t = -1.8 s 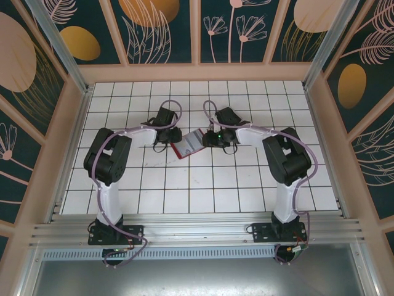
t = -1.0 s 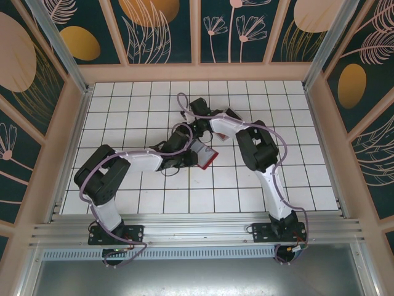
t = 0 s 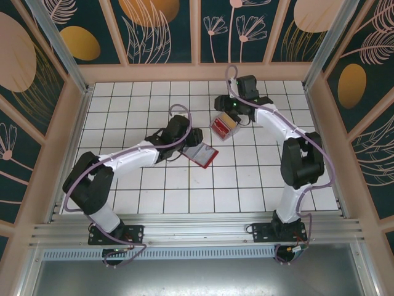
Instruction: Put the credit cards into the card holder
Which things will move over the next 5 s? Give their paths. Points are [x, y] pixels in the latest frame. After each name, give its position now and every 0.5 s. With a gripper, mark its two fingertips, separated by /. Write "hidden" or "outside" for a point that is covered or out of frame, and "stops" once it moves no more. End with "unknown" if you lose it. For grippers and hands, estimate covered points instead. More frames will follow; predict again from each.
robot's left gripper: [190, 134]/[199, 133] [204, 118]/[213, 118] [207, 125]/[216, 124] stops
robot's right gripper: [216, 104]/[224, 105] [236, 114]/[247, 115] [233, 118]/[244, 119] [235, 117]/[245, 118] [237, 115]/[246, 116] [238, 115]/[242, 115] [239, 115]/[240, 115] [238, 115]/[239, 115] [238, 114]/[238, 114] [236, 114]/[236, 114] [237, 108]/[238, 108]

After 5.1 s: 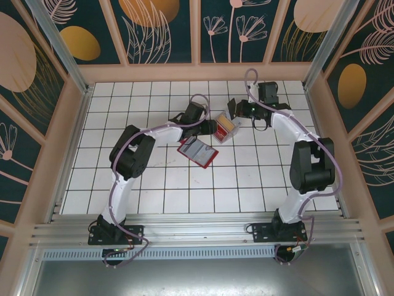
black credit card: [232, 109] [220, 131] [207, 153] [202, 151] [200, 150] [200, 150] [198, 152] [200, 151] [202, 144] [203, 132] [199, 130]
robot's left gripper: [205, 127]/[214, 127] [190, 118]/[200, 117] [180, 142]/[186, 142] [176, 149]/[180, 149] [176, 149]/[181, 149] [175, 149]/[180, 149] [175, 149]/[180, 149] [175, 149]/[182, 148] [173, 146]/[183, 145] [187, 134]/[194, 132] [195, 130]/[198, 128]
robot's right gripper: [237, 109]/[237, 109] [225, 130]/[225, 130] [213, 154]/[214, 154] [210, 152]/[210, 152] [206, 151]/[206, 151] [205, 152]/[205, 152] [197, 152]/[197, 152] [203, 152]/[203, 152] [208, 146]/[208, 146] [209, 136]/[209, 136] [205, 132]/[205, 132]

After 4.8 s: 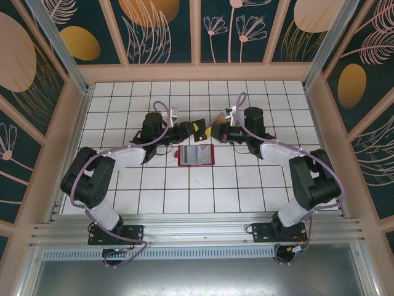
black credit card: [199, 130] [199, 130] [200, 130] [200, 135] [201, 145] [201, 153] stops
robot's left gripper: [193, 131]/[197, 128] [197, 128]/[197, 128] [198, 127]/[198, 127] [193, 133]/[197, 131] [175, 151]/[179, 150] [177, 154]/[178, 153] stops
robot's right gripper: [206, 132]/[206, 132] [204, 130]/[207, 133] [203, 129]/[204, 130] [204, 131]/[204, 131] [203, 148]/[203, 149] stops

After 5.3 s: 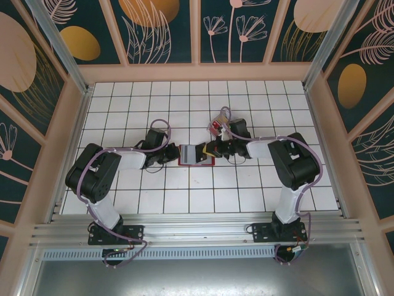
black credit card: [201, 152] [200, 152] [198, 152] [196, 152] [192, 151] stops
robot's left gripper: [178, 154]/[179, 153] [178, 154]/[179, 153] [178, 154]/[179, 153] [178, 154]/[179, 153] [177, 153]/[178, 152] [177, 153]/[178, 152] [177, 153]/[178, 152] [177, 153]/[177, 152] [178, 151]/[178, 151] [179, 144]/[180, 144] [179, 142]/[179, 141]
robot's right gripper: [204, 151]/[204, 151] [204, 153]/[204, 153] [202, 151]/[202, 151] [197, 151]/[197, 152] [192, 150]/[192, 150] [191, 149]/[192, 149] [188, 150]/[193, 149] [188, 151]/[196, 150] [194, 149]/[202, 148] [185, 152]/[196, 150] [183, 152]/[196, 150]

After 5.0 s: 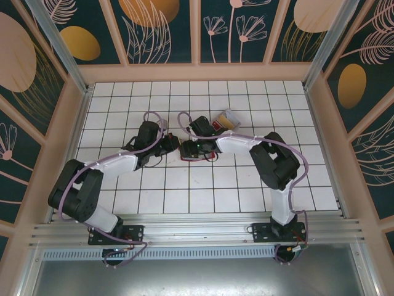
robot's right gripper: [183, 152]/[196, 150] [186, 150]/[193, 148] [193, 148]/[200, 149] [196, 145]/[203, 146] [201, 142]/[209, 144] [198, 142]/[208, 143] [187, 148]/[197, 147] [184, 148]/[194, 147] [185, 148]/[196, 146] [189, 146]/[198, 145] [188, 146]/[196, 146]

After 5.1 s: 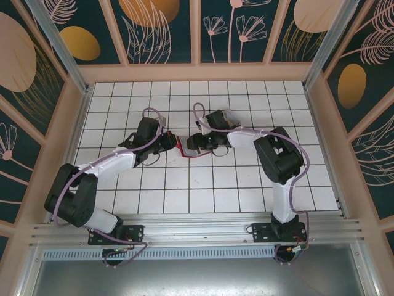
red card holder with clear sleeves: [195, 146] [192, 146] [191, 146] [191, 146] [192, 145] [193, 143] [193, 143] [191, 145] [188, 147] stops
robot's left gripper: [175, 140]/[176, 139] [180, 133]/[180, 133] [180, 133]/[180, 133] [180, 134]/[180, 134] [180, 134]/[180, 133] [181, 128]/[182, 128] [181, 129]/[182, 129] [181, 129]/[182, 129] [176, 140]/[177, 139] [172, 147]/[173, 147] [172, 149]/[173, 149]
robot's right gripper: [188, 146]/[196, 147] [183, 147]/[192, 147] [184, 147]/[190, 148] [189, 144]/[195, 145] [190, 142]/[197, 142] [190, 143]/[198, 143] [195, 144]/[204, 144] [195, 141]/[203, 141] [182, 140]/[190, 139] [191, 140]/[200, 140] [191, 143]/[199, 144]

